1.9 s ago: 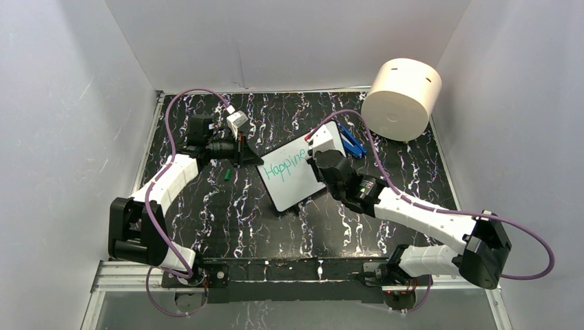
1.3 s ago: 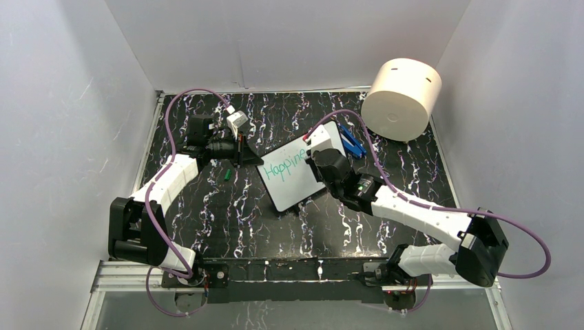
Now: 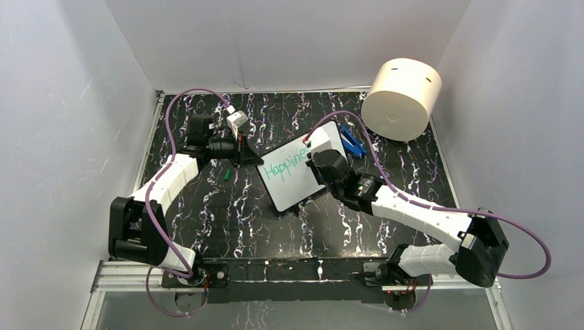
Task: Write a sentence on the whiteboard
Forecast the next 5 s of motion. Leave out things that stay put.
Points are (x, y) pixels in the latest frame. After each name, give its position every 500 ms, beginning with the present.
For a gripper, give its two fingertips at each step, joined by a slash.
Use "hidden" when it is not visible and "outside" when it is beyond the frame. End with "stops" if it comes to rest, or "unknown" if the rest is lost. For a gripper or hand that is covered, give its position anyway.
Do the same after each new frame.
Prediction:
green whiteboard marker: (310, 163) (312, 163) (316, 162) (319, 157) (317, 156) (317, 156) (317, 157) (318, 158) (318, 160) (320, 161) (324, 165)

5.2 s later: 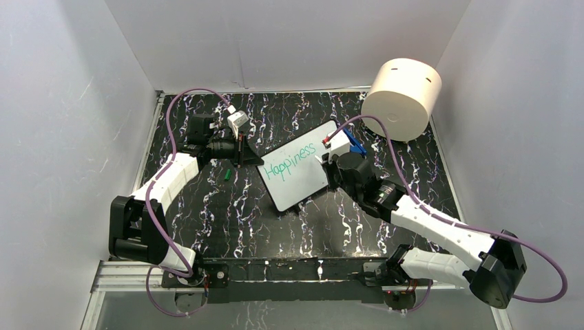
green whiteboard marker: (326, 166) (325, 171) (334, 160) (331, 148) stops
robot's right gripper: (324, 166)/(327, 165) (324, 170)/(327, 169) (335, 159)/(338, 158) (330, 147)/(333, 146) (328, 147)/(331, 145) (329, 147)/(332, 146) (330, 148)/(333, 147) (329, 148)/(332, 146) (330, 151)/(333, 150) (332, 149)/(335, 147) (331, 144)/(334, 143)

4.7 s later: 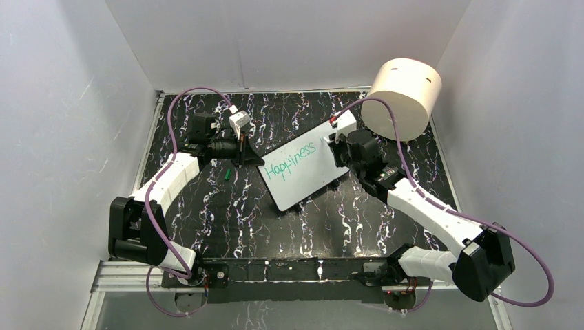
green whiteboard marker: (334, 146) (333, 145) (333, 145) (334, 146) (334, 145) (332, 142) (335, 141) (337, 142) (335, 153) (321, 177) (312, 194)
robot's right gripper: (332, 147)/(335, 145) (330, 144)/(333, 143) (332, 147)/(335, 146) (333, 149)/(336, 147) (332, 148)/(335, 147) (330, 143)/(333, 142) (334, 141)/(337, 140) (335, 146)/(338, 144) (338, 152)/(341, 150) (319, 177)/(322, 175) (311, 187)/(314, 185)

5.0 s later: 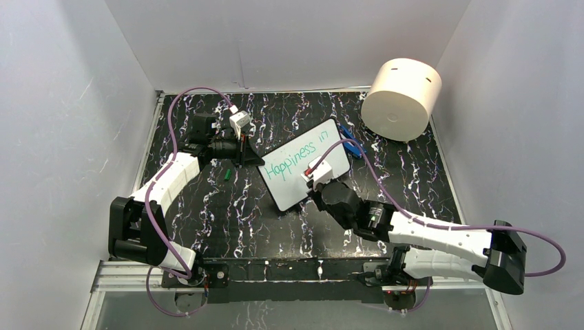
green whiteboard marker: (312, 193) (307, 198) (301, 200) (296, 201) (293, 204) (291, 204) (289, 204) (286, 204) stops
robot's right gripper: (311, 186)/(314, 184) (306, 190)/(309, 188) (301, 194)/(303, 191) (296, 197)/(299, 195) stops

